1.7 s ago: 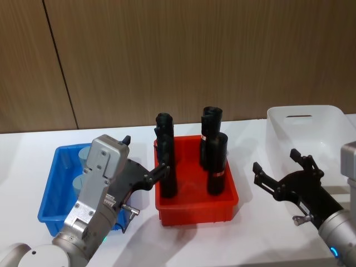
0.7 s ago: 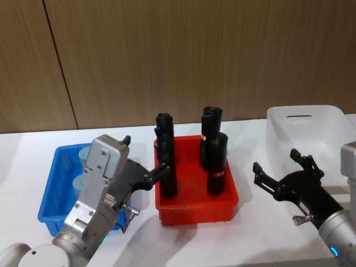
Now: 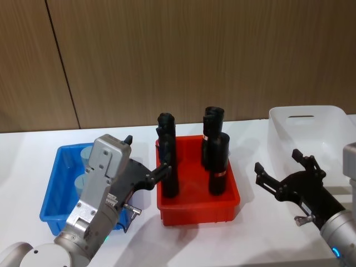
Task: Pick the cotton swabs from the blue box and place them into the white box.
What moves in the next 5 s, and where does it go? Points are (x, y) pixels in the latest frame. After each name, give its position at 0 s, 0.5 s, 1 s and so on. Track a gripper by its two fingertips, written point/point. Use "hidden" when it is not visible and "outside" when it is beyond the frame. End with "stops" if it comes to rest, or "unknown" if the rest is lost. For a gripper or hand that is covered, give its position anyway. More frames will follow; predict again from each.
robot's left gripper: (128, 142)/(164, 158) (127, 142)/(163, 159) (108, 151)/(144, 163) (75, 163)/(111, 169) (48, 171)/(85, 173) (46, 171)/(82, 173) (62, 173)/(95, 178) (70, 181)/(102, 187) (69, 187)/(100, 192) (70, 184)/(101, 190) (72, 184)/(101, 189)

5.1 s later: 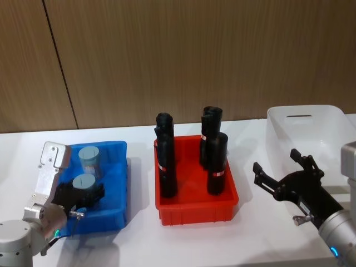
cotton swab jar with blue lid: (87, 192) (90, 183) (95, 170) (108, 153) (132, 144) (161, 140) (191, 130) (210, 124) (215, 121) stops
robot's left gripper: (73, 185)/(101, 190) (79, 183)/(99, 187) (82, 163)/(103, 169) (97, 142)/(119, 150) (122, 132)/(142, 142) (155, 128)/(172, 139) (191, 116)/(204, 129) (207, 109)/(219, 122) (212, 107)/(224, 119) stops
robot's right gripper: (256, 164)/(292, 151) (256, 164)/(292, 151) (256, 164)/(291, 151) (256, 164)/(292, 151) (256, 164)/(292, 151) (256, 164)/(292, 151) (256, 164)/(291, 151) (256, 164)/(292, 151) (252, 164)/(287, 149) (239, 164)/(272, 145) (232, 163)/(263, 142)

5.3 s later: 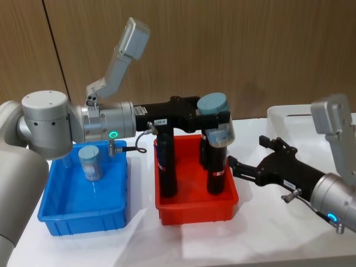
cotton swab jar with blue lid: (216, 120) (216, 120) (218, 120) (218, 120) (217, 120) (216, 120) (217, 119) (218, 118) (220, 120) (228, 123) (255, 121)
robot's right gripper: (229, 159)/(260, 139) (222, 153)/(252, 133) (215, 152)/(244, 132) (208, 148)/(237, 127) (205, 146)/(233, 125) (204, 145)/(230, 126) (208, 141)/(225, 128) (209, 140)/(226, 127) (209, 140)/(227, 128) (218, 144)/(236, 133) (241, 140)/(259, 131)

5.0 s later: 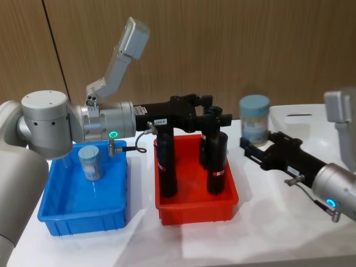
cotton swab jar with blue lid: (255, 121) (286, 122) (305, 144) (323, 166) (327, 165) (332, 164) (334, 163) stops
robot's left gripper: (210, 103)/(228, 122) (210, 103)/(228, 122) (210, 103)/(228, 122) (210, 103)/(228, 122) (210, 103)/(228, 122) (210, 103)/(228, 122) (210, 103)/(228, 122) (210, 103)/(228, 122) (210, 103)/(228, 122) (205, 107)/(225, 126) (191, 117)/(214, 138)
robot's right gripper: (241, 140)/(259, 131) (273, 138)/(292, 132) (302, 148)/(322, 143) (316, 155)/(347, 150) (320, 154)/(353, 148) (322, 153)/(354, 147) (322, 152)/(355, 146) (324, 141)/outside (328, 130)/outside (317, 134)/(353, 125) (286, 148)/(321, 138)

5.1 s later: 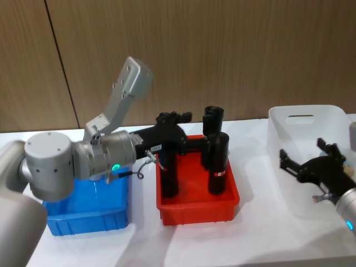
robot's left gripper: (188, 119)/(212, 139) (173, 126)/(200, 147) (158, 132)/(188, 152) (142, 137)/(176, 156) (129, 142)/(165, 158) stops
robot's right gripper: (280, 151)/(315, 140) (257, 163)/(293, 150) (256, 164)/(291, 151) (256, 164)/(292, 151) (256, 164)/(292, 151) (256, 164)/(292, 151) (250, 162)/(284, 148) (236, 154)/(266, 138) (232, 151)/(261, 135) (227, 152)/(254, 136) (217, 153)/(243, 136)

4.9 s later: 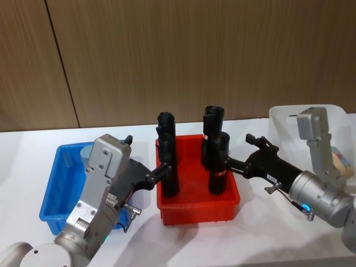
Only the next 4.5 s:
black roll of trash bags: (217, 164) (217, 164) (217, 164) (217, 164) (217, 164) (218, 163) (218, 163) (220, 157) (224, 144) (228, 130)
robot's right gripper: (219, 153)/(245, 136) (210, 151)/(235, 135) (205, 145)/(229, 131) (205, 141)/(228, 128) (208, 140)/(231, 127) (209, 140)/(232, 128) (207, 144)/(230, 132) (209, 144)/(224, 135) (211, 140)/(223, 134) (218, 116)/(232, 109)

